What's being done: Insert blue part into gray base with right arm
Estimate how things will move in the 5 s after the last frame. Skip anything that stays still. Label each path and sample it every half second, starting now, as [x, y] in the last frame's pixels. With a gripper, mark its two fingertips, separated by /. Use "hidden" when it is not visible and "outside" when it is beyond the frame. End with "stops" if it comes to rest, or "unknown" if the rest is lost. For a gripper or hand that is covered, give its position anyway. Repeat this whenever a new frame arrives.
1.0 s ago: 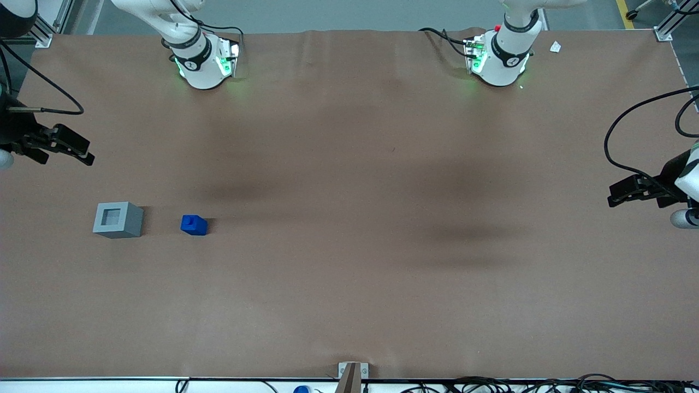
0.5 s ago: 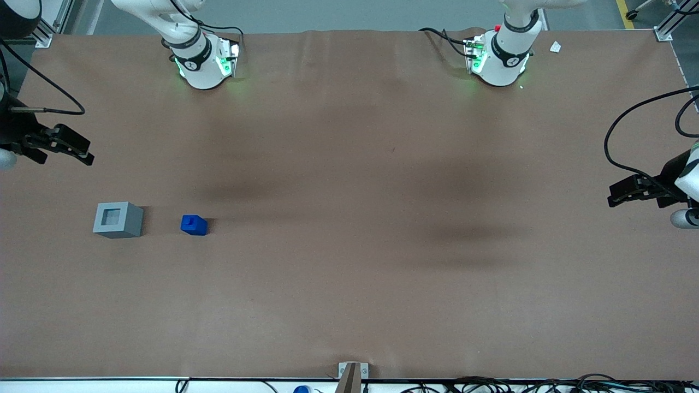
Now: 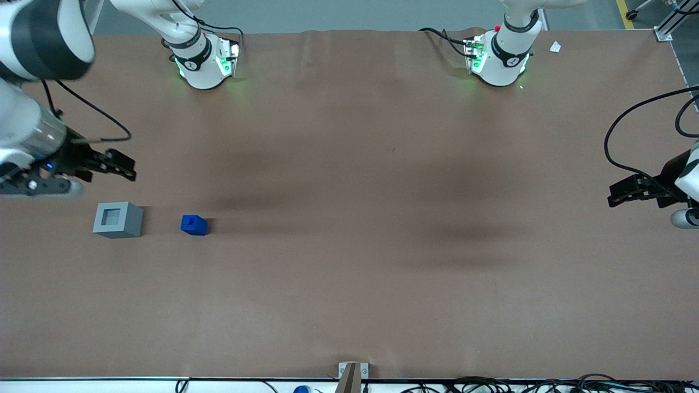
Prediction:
blue part: [194, 225] [194, 225] [194, 225] [194, 225] [194, 225] [183, 225] [154, 225] [125, 225] [102, 222] stops
left gripper: [135, 177]/[133, 164] [168, 211]/[167, 201] [192, 224]/[190, 217] [197, 225]/[196, 218] [202, 226]/[200, 218] [193, 226]/[191, 218] [162, 227]/[160, 218] [131, 227]/[129, 218] [110, 223]/[107, 215] stops

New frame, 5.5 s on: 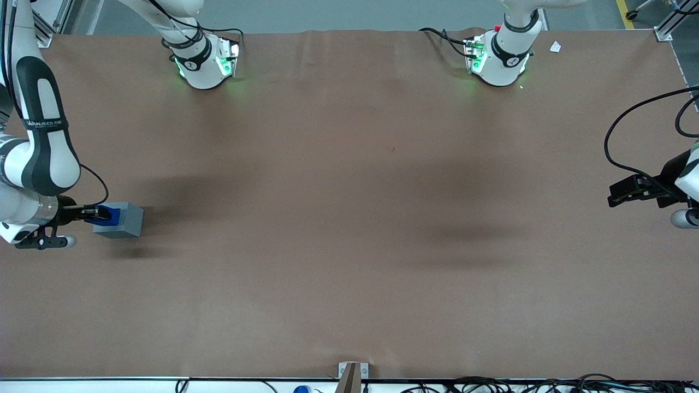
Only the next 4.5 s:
left gripper: [111, 218]/[109, 211] [111, 218]/[109, 210] [109, 217]/[108, 210] [112, 216]/[110, 208] [113, 217]/[111, 209] [107, 219]/[105, 211] [99, 221]/[97, 212] [93, 220]/[91, 210] [95, 206]/[92, 193] [98, 187]/[94, 172]

